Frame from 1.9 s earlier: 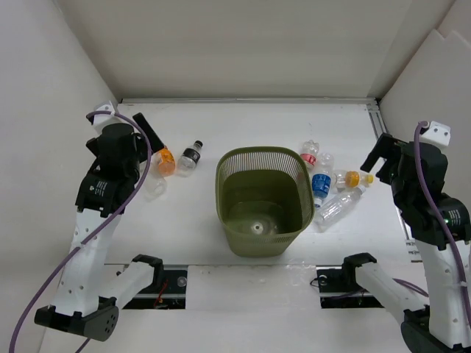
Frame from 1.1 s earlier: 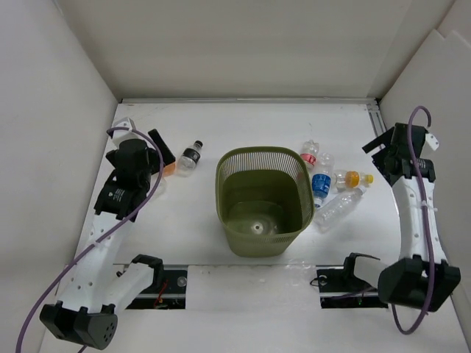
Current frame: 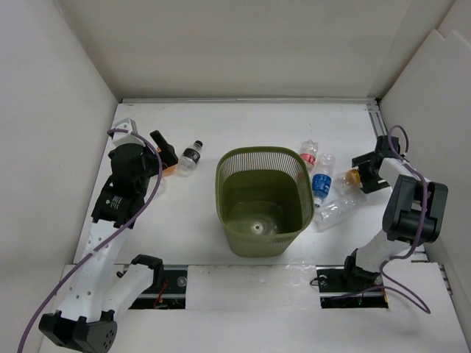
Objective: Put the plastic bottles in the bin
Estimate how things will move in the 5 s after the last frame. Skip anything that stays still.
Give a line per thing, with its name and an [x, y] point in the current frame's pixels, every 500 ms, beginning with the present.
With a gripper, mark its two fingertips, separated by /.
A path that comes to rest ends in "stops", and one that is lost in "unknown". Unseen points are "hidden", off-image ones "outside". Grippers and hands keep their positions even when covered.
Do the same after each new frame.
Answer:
yellow-capped bottle with orange label: [351, 179] [358, 168] [371, 106] [290, 87] [237, 91] [213, 102] [259, 146] [257, 216] [267, 220] stops
robot's left gripper: [144, 158]/[172, 147] [144, 158]/[172, 147] [139, 105]/[170, 96] [214, 85]/[229, 100] [226, 96]/[231, 115] [230, 105]/[232, 114] [274, 150]/[277, 161] [265, 155]/[278, 173] [224, 101]/[252, 108] [209, 118]/[240, 122] [206, 125]/[236, 130]
robot's right gripper: [354, 168]/[362, 188] [362, 164]/[367, 174] [371, 95]/[378, 107] [283, 60]/[291, 59] [218, 78]/[223, 73] [203, 95]/[208, 89] [311, 85]/[330, 80] [339, 103]/[367, 108] [330, 143]/[353, 153] [320, 161]/[339, 169] [326, 167]/[338, 173]

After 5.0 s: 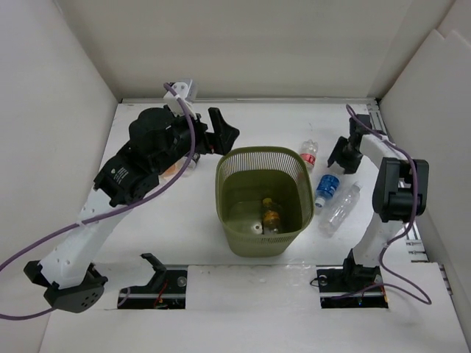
blue-label bottle: [330, 182] [340, 130] [319, 100] [285, 108] [275, 175] [258, 211] [254, 215] stops
red-label bottle: [308, 157] [308, 157] [308, 157] [308, 157] [308, 157] [308, 157] [308, 157] [310, 152] [315, 124] [312, 93] [288, 108]
robot's left gripper: [209, 126]/[239, 131] [259, 99]/[283, 112] [287, 90]/[306, 109] [300, 101]/[305, 108] [281, 158]/[293, 177] [269, 130]/[288, 151] [255, 128]/[276, 149] [248, 130]/[273, 143] [277, 108]/[303, 124] [283, 98]/[308, 117] [294, 112]/[302, 119]
robot's right gripper: [330, 167]/[342, 173] [356, 101]/[370, 109] [317, 60]/[326, 60] [280, 72]/[288, 68] [304, 92]/[327, 98] [303, 139]/[325, 145] [300, 145]/[321, 151] [303, 151]/[318, 155] [316, 99]/[332, 105] [317, 64]/[329, 62] [279, 93]/[285, 87]

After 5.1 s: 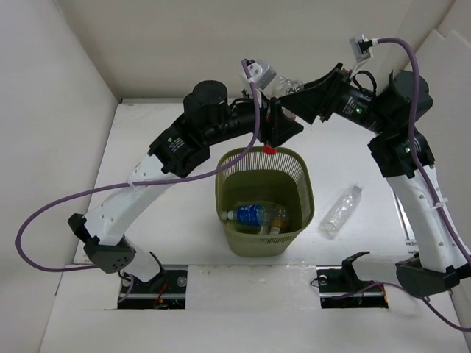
red-label bottle: [281, 113] [279, 189] [247, 228] stops
clear bottle with white cap: [341, 210] [342, 210] [342, 209] [342, 209] [341, 184] [343, 93] [316, 92] [291, 136] [262, 195] [248, 207] [248, 207]
robot's left gripper: [290, 115]/[302, 125] [281, 177]/[298, 201] [264, 153]/[289, 171] [246, 138]/[276, 152] [263, 122]/[293, 136] [296, 97]/[325, 116] [300, 89]/[328, 106] [309, 127]/[318, 136] [268, 154]/[287, 174] [178, 98]/[206, 89] [184, 135]/[208, 130]
robot's right gripper: [279, 97]/[287, 90] [323, 135]/[349, 144] [352, 180]/[375, 196] [339, 190]/[357, 204] [344, 174]/[353, 181] [332, 71]/[339, 73] [309, 72]/[312, 69] [304, 93]/[308, 83] [325, 117]/[333, 107] [321, 123]/[335, 116] [330, 117]/[353, 116]

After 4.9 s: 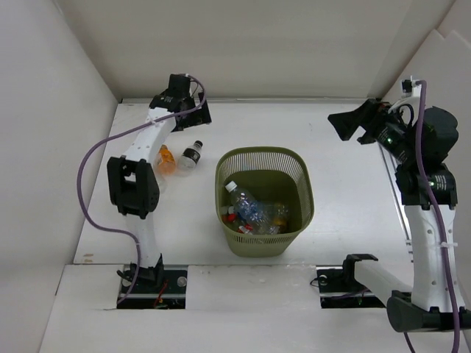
black-label bottle: [190, 158] [190, 158] [193, 148] [204, 115] [230, 77] [247, 84] [261, 120] [272, 189] [277, 218] stops
robot's left gripper: [183, 129]/[208, 123] [183, 147]/[206, 143] [191, 157]/[198, 156] [198, 94]/[208, 90] [230, 53]/[236, 52] [260, 74]/[263, 75] [200, 50]/[222, 42] [148, 134]/[172, 118] [149, 151]/[171, 136] [155, 163]/[175, 150] [164, 161]/[174, 154]
robot's right gripper: [329, 115]/[352, 114] [328, 122]/[351, 119] [327, 123]/[350, 120] [312, 82]/[330, 73] [252, 99]/[261, 85] [234, 102]/[240, 90] [258, 127]/[265, 120] [271, 160]/[288, 142] [276, 168]/[294, 151] [277, 180]/[294, 162] [277, 181]/[294, 164]

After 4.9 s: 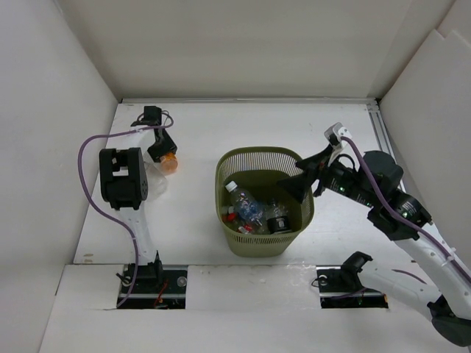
orange bottle: [167, 160] [174, 132] [203, 106] [214, 106] [218, 118] [255, 168] [247, 228] stops
clear jar with silver lid: [153, 179] [158, 174] [157, 176] [155, 178] [156, 177] [158, 176] [156, 177] [152, 179] [155, 161] [167, 136] [209, 93]
robot's left gripper: [164, 160]/[172, 155] [173, 131]/[185, 125] [210, 86]/[222, 90] [221, 95]/[226, 102] [218, 99]/[227, 110] [152, 102]/[176, 85] [141, 172]/[161, 153] [141, 183]/[157, 164] [145, 178]/[152, 167] [147, 120]/[161, 108] [211, 72]/[223, 75]
robot's right gripper: [277, 181]/[294, 164] [276, 168]/[292, 149] [252, 149]/[264, 128] [217, 136]/[227, 117] [201, 128]/[207, 115] [249, 168]/[259, 147] [269, 168]/[288, 150] [284, 170]/[303, 150] [280, 176]/[299, 155] [286, 152]/[306, 127] [210, 125]/[230, 108]

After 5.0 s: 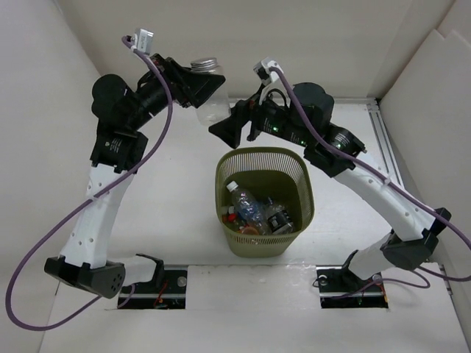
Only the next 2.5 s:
clear jar with silver lid: [210, 92] [214, 102] [248, 129] [276, 221] [261, 229] [261, 229]
robot's left gripper: [212, 72]/[224, 75] [221, 83]/[227, 89] [213, 83]/[225, 89] [175, 98]/[201, 99] [138, 160]/[167, 152] [125, 188]/[154, 179]
robot's right gripper: [210, 126]/[229, 109] [201, 113]/[218, 98] [217, 129]/[229, 118] [274, 164]/[290, 145] [313, 166]/[341, 159] [361, 190]/[391, 189]

